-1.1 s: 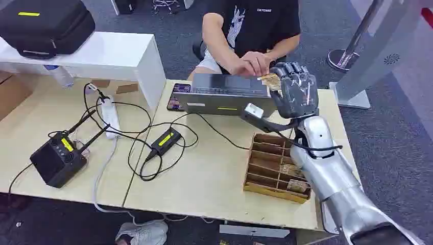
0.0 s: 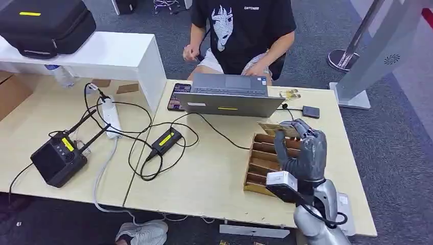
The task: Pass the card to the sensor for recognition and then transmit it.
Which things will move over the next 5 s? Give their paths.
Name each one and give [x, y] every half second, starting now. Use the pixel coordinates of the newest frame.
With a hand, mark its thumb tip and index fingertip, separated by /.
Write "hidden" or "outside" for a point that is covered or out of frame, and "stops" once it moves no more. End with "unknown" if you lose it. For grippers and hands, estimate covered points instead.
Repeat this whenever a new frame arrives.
yellow-brown printed card: [277, 129] [335, 163] [364, 178] [352, 180] [338, 170] [314, 116] [276, 34] [259, 49] hidden [279, 80] [284, 93]
five-fingered robot hand: [279, 134]/[282, 124] [334, 167]/[342, 158] [364, 181]/[373, 175] [350, 183]/[359, 175] [336, 172]/[344, 164] [312, 121]/[319, 109] [272, 43]/[279, 26] [254, 58]/[257, 42] [239, 74]/[238, 48] [247, 123]/[256, 68] [266, 162]/[280, 111]
human hand on the left: [197, 53]/[194, 59] [184, 52]/[180, 58] [177, 47]/[170, 52] [173, 62]/[168, 68] [170, 74]/[167, 79] [180, 64]/[178, 70] [206, 35]/[208, 45] [246, 45]/[249, 51] [242, 50]/[241, 58] [271, 80]/[280, 80] [276, 92]/[288, 99]
human hand on the right: [249, 71]/[244, 76] [238, 70]/[232, 75] [227, 69]/[219, 73] [208, 72]/[200, 77] [194, 75]/[187, 80] [200, 73]/[194, 78] [219, 65]/[213, 71] [220, 67]/[214, 73] [217, 67]/[210, 73] [209, 66]/[203, 72] [218, 68]/[212, 74]

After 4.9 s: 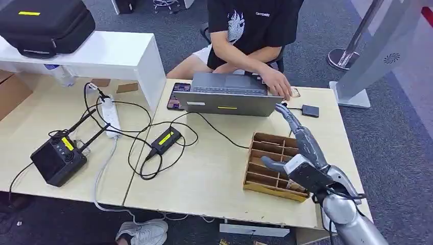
five-fingered robot hand: [263, 159]/[277, 106] [276, 171]/[290, 128] [283, 165]/[292, 127] [289, 162]/[296, 125] [293, 161]/[300, 125] [293, 160]/[298, 126] [294, 156]/[298, 131] [296, 153]/[298, 136] [292, 135]/[293, 123] [284, 108]/[284, 97] [276, 81]/[275, 71]
human hand on the left: [277, 92]/[288, 99] [275, 93]/[286, 101] [275, 93]/[285, 100] [276, 93]/[284, 99] [263, 83]/[269, 89] [206, 43]/[203, 49] [200, 46]/[196, 52] [193, 50]/[189, 56] [205, 55]/[204, 60] [231, 61]/[232, 65] [256, 67]/[261, 69]
human hand on the right: [218, 68]/[212, 74] [218, 68]/[212, 73] [210, 67]/[204, 72] [209, 67]/[203, 72] [217, 68]/[211, 73] [231, 68]/[225, 73] [241, 67]/[238, 74] [252, 67]/[250, 74] [261, 64]/[260, 72] [268, 60]/[269, 67] [276, 55]/[277, 63]

